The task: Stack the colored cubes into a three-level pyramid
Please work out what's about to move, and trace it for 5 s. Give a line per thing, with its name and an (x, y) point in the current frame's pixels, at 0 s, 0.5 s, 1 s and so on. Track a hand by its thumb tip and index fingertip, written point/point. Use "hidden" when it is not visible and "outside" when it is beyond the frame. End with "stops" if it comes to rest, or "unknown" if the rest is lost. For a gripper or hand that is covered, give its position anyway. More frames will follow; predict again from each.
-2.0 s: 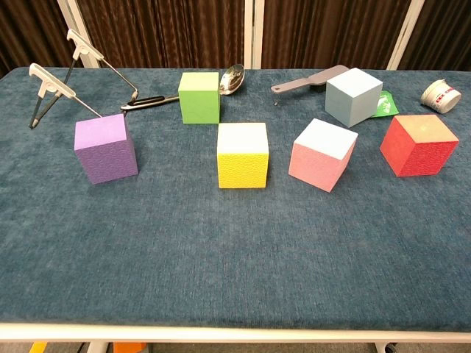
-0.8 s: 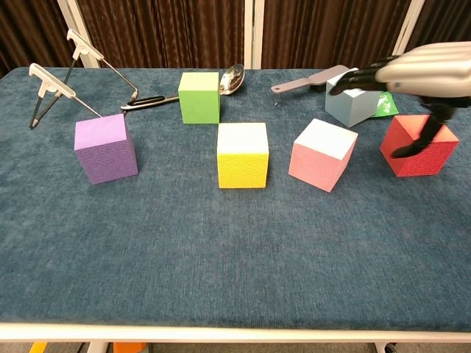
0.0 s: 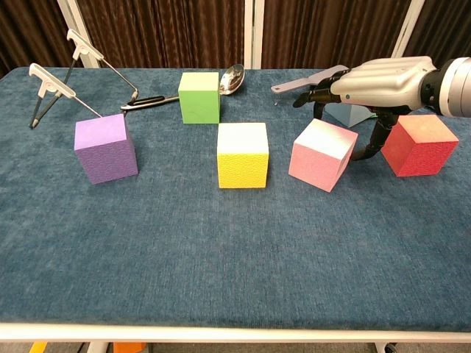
pink cube: (322, 154) (319, 154) (318, 153) (323, 149) (339, 135) (317, 141) (302, 149) (299, 154) (299, 154) (293, 151) (296, 146)
right robot hand: (350, 158)/(294, 105) (344, 160)/(284, 111) (341, 162)/(287, 115) (344, 158)/(306, 123) (359, 145)/(329, 106) (337, 151)/(310, 111) (319, 159)/(296, 120) (315, 169)/(280, 111) (303, 164)/(267, 108) (295, 163)/(283, 121) (296, 159)/(290, 117)

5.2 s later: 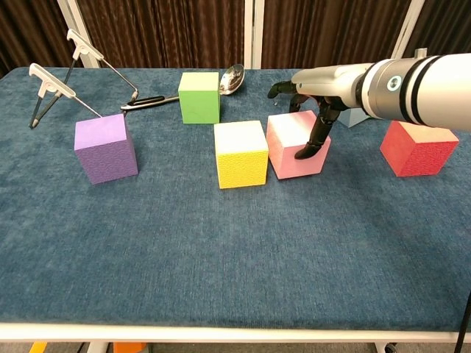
pink cube: (297, 144) (288, 149) (286, 152) (286, 151) (284, 151) stops
right robot hand: (297, 157)/(293, 115) (285, 160)/(283, 119) (282, 163)/(280, 122) (285, 162)/(273, 116) (283, 162)/(281, 121) (283, 160)/(280, 120) (281, 161)/(279, 121) (284, 169)/(264, 116) (296, 157)/(262, 93) (361, 106)/(323, 37) (425, 129)/(390, 72)

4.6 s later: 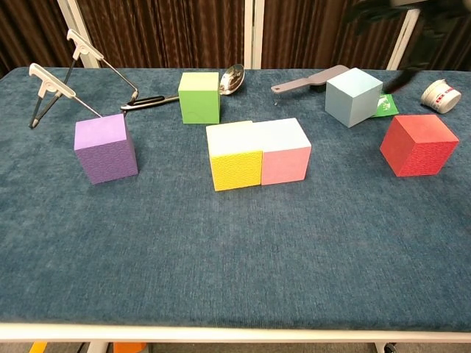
red cube: (417, 145) (417, 145) (417, 145) (403, 133) (354, 138) (328, 143) (325, 145) stops
right robot hand: (385, 91)/(346, 21) (435, 139)/(401, 85) (438, 158)/(416, 115) (415, 143)/(400, 103) (364, 144)/(350, 107) (335, 149)/(322, 113) (331, 152)/(316, 116) (327, 153)/(313, 117) (334, 160)/(307, 116) (339, 164)/(303, 115) (342, 157)/(304, 104)

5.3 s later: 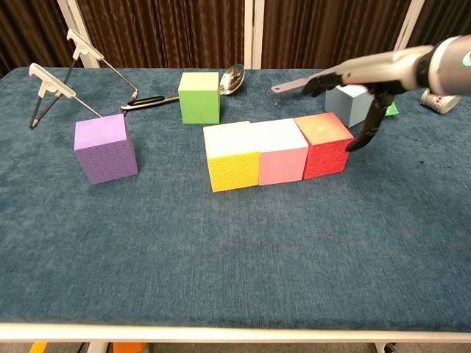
light blue cube: (353, 97) (351, 96) (345, 95) (341, 95) (343, 95) (354, 98) stops
right robot hand: (347, 149)/(304, 92) (373, 136)/(334, 79) (357, 149)/(322, 93) (347, 152)/(313, 95) (347, 150)/(311, 94) (351, 142)/(315, 88) (346, 142)/(303, 87) (344, 141)/(303, 86) (374, 102)/(352, 41) (427, 58)/(429, 2) (456, 50)/(463, 0)

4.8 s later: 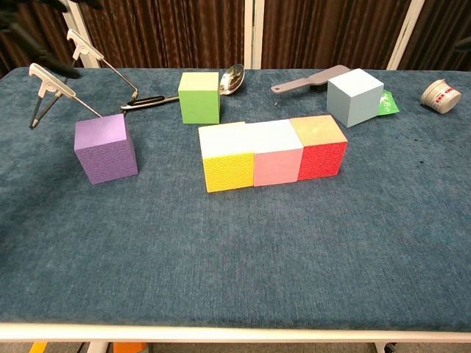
green cube: (199, 98) (199, 98) (199, 98) (199, 98) (199, 98) (199, 93) (197, 68) (167, 43) (139, 51) (173, 75) (224, 88)
right robot hand: (454, 48)/(460, 0) (458, 52)/(467, 0) (461, 57)/(470, 4) (461, 68)/(470, 11) outside (463, 76)/(470, 18) (456, 70)/(465, 11) (450, 59)/(461, 2) (455, 45)/(465, 0) (457, 32)/(467, 0) outside
left robot hand: (78, 75)/(100, 7) (145, 78)/(158, 28) (177, 93)/(185, 51) (188, 102)/(193, 66) (197, 104)/(196, 73) (198, 96)/(193, 68) (196, 70)/(187, 40) (167, 42)/(154, 8) (138, 50)/(120, 15) (173, 77)/(150, 42) (226, 89)/(200, 56)

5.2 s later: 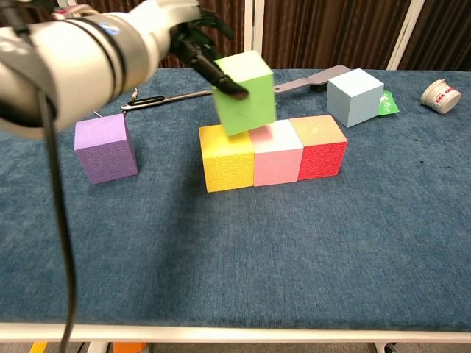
green cube: (244, 93) (280, 104) (289, 109) (298, 108) (300, 108) (303, 109) (301, 110) stops
right robot hand: outside outside outside outside outside outside outside outside (382, 85)/(335, 17) (335, 119)/(286, 54) (324, 126)/(277, 63)
left robot hand: (247, 94)/(220, 61) (288, 106)/(261, 74) (297, 111)/(270, 78) (307, 110)/(279, 77) (310, 111)/(284, 76) (305, 108)/(286, 75) (277, 96)/(262, 64) (166, 72)/(160, 38) (80, 122)/(83, 82) (73, 147)/(72, 107) (86, 162)/(79, 121)

